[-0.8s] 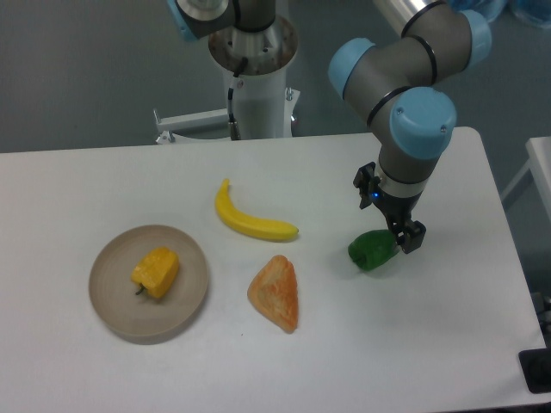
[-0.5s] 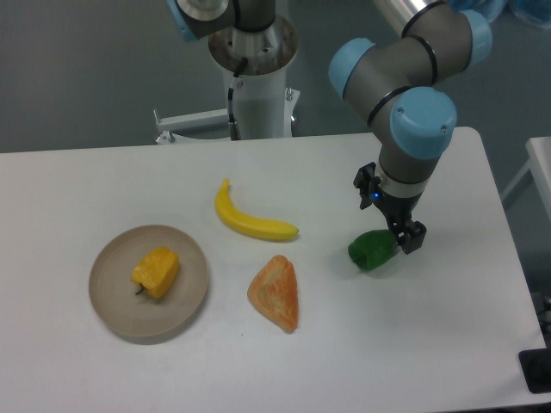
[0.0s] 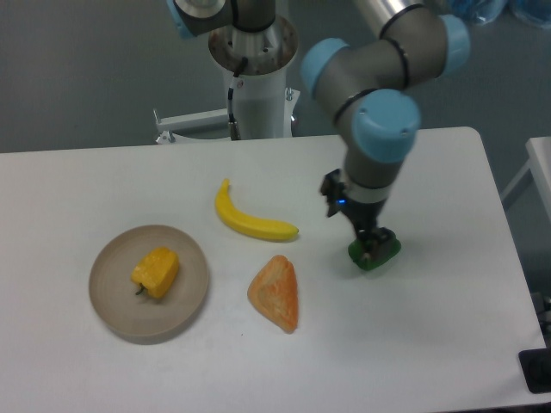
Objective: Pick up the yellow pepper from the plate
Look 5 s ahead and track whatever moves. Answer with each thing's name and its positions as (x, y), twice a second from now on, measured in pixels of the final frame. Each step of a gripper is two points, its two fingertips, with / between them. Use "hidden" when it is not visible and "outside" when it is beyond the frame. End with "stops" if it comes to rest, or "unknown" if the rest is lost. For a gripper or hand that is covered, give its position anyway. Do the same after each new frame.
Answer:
yellow pepper: (156, 272) (156, 272) (156, 272) (156, 272) (155, 272) (153, 274) (159, 270) (192, 255) (270, 222) (330, 208) (354, 211)
gripper: (377, 252)/(348, 213) (280, 263)/(247, 227) (215, 261)/(176, 232) (183, 271)/(140, 253) (174, 272)/(132, 253) (172, 277)/(133, 258) (157, 271)/(150, 267) (199, 259)/(191, 255) (278, 224)/(271, 218) (345, 212)/(340, 204) (367, 215)/(363, 207)

